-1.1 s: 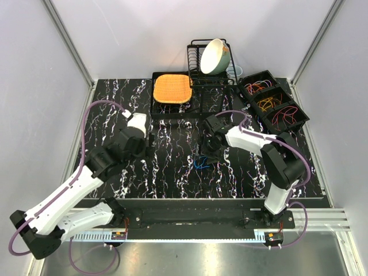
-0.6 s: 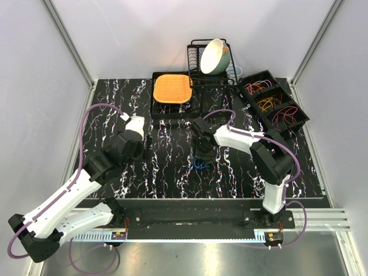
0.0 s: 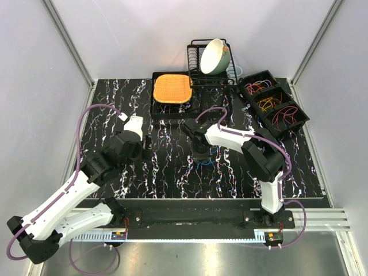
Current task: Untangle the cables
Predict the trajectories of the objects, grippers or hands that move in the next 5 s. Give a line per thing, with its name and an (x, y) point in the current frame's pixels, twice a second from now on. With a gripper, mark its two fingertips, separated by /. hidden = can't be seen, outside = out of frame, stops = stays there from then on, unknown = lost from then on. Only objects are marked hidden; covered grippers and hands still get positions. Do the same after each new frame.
blue cable: (205, 159) (216, 140) (231, 123) (265, 117) (283, 115) (284, 116) (284, 117) (285, 120) (285, 119) (285, 119) hidden
left gripper: (120, 135)/(148, 138) (116, 136)/(144, 139) (112, 138)/(141, 140) stops
right gripper: (198, 159)/(203, 160) (210, 137)/(214, 138) (226, 118)/(230, 119) (260, 110)/(264, 112) (277, 106)/(280, 108) (278, 106)/(281, 108) (277, 106)/(281, 109) (272, 98)/(285, 111) (267, 98)/(280, 113) (259, 116)/(273, 129) (253, 126)/(270, 135)

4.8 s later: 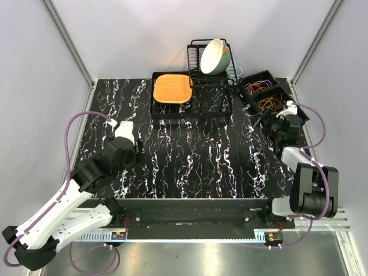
left gripper: (112, 139)/(141, 141) (112, 139)/(141, 141) (112, 139)/(141, 141) (111, 139)/(140, 141) (108, 141)/(137, 141) (99, 148)/(130, 141) (94, 141)/(125, 131) (97, 137)/(127, 130) (102, 136)/(132, 133) stops
right gripper: (254, 124)/(269, 135) (253, 132)/(273, 137) (252, 135)/(274, 139) (253, 133)/(278, 138) (254, 132)/(280, 137) stops

